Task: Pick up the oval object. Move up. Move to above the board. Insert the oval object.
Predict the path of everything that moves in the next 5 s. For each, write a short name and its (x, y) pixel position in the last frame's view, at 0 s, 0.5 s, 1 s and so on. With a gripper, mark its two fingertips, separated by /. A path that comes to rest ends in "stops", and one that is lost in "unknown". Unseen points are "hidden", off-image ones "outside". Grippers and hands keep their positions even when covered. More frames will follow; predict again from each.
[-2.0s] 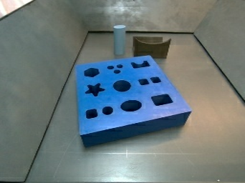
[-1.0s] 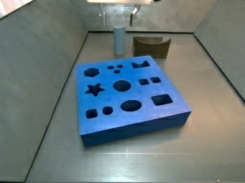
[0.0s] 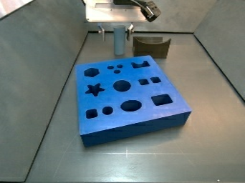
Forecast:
light blue oval peg: (119, 40) (119, 40) (115, 40) (116, 40) (116, 40) (116, 39) (116, 34) (116, 26) (116, 14) (116, 2) hidden
gripper: (128, 41)/(106, 42) (127, 41)/(106, 42) (121, 42)/(111, 42) (120, 43)/(110, 43) (120, 43)/(111, 44) (121, 43)/(112, 44) (122, 42)/(113, 43) (122, 29)/(111, 30) (123, 13)/(112, 14) outside outside

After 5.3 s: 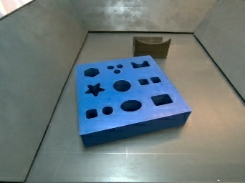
light blue oval peg: hidden hidden hidden hidden (120, 4) (132, 19) (137, 37) (136, 63) (135, 82) (134, 85) (132, 88)
gripper: outside outside outside outside outside (147, 21)/(125, 22) (147, 44)/(126, 46) (146, 68)/(126, 70) (145, 84)/(127, 86) (140, 87)/(122, 89) (146, 87)/(128, 89)

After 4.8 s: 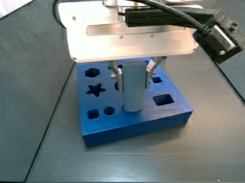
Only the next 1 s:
light blue oval peg: (134, 86) (130, 91) (125, 96)
blue board with shaped holes: (129, 99) (127, 98) (125, 97)
gripper: (144, 87)/(126, 89) (143, 90)/(125, 92) (133, 96)/(117, 100)

